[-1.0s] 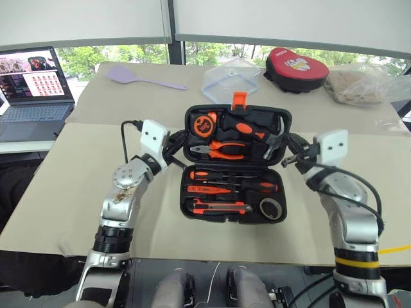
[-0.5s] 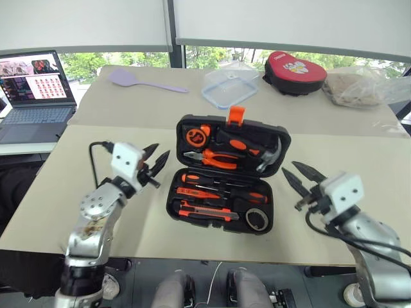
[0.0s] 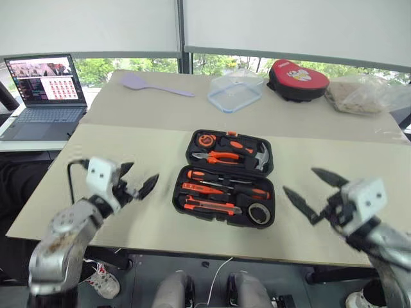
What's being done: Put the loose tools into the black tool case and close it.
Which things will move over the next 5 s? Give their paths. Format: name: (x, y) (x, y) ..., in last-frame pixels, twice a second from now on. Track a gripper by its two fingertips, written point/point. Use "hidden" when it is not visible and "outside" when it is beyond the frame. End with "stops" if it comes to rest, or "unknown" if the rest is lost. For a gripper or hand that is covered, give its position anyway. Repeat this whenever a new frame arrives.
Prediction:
black tool case: (226, 180) (226, 180) (225, 179) (222, 178) (222, 178) (222, 176) (222, 165) (222, 161) (221, 178) (212, 210) (214, 221)
left gripper: (134, 162)/(159, 174) (176, 148)/(182, 156) (192, 145)/(191, 151) (190, 145)/(189, 153) (190, 145)/(189, 153) (190, 143)/(189, 151) (188, 133)/(188, 139) (181, 128)/(183, 132) (169, 148)/(172, 152) (149, 183)/(156, 189) (133, 195)/(144, 210)
right gripper: (311, 169)/(283, 187) (278, 159)/(269, 167) (268, 155)/(267, 159) (268, 151)/(267, 155) (265, 151)/(264, 155) (268, 150)/(266, 154) (268, 140)/(267, 145) (273, 138)/(271, 144) (278, 155)/(274, 159) (279, 212)/(275, 219) (280, 272)/(280, 291)

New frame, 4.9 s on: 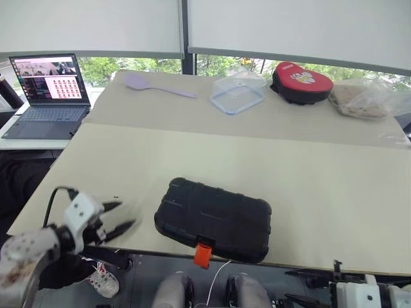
black tool case: (214, 221) (214, 221) (215, 201) (216, 196) (216, 196) (216, 196) (216, 196) (214, 195) (211, 195) (209, 195) (207, 195)
left gripper: (123, 203)/(136, 221) (177, 164)/(177, 166) (182, 174)/(184, 177) (197, 183)/(198, 186) (215, 191)/(214, 194) (223, 193)/(222, 197) (223, 192)/(222, 195) (228, 191)/(227, 194) (219, 186)/(216, 194) (204, 181)/(201, 195) (174, 180)/(173, 206)
right gripper: (285, 272)/(284, 295) (260, 274)/(260, 277) (260, 207)/(258, 209) (256, 203)/(256, 206) (253, 216)/(252, 218) (245, 220)/(245, 223) (242, 216)/(241, 220) (241, 213)/(240, 217) (252, 209)/(250, 216) (265, 205)/(261, 216) (280, 198)/(275, 219)

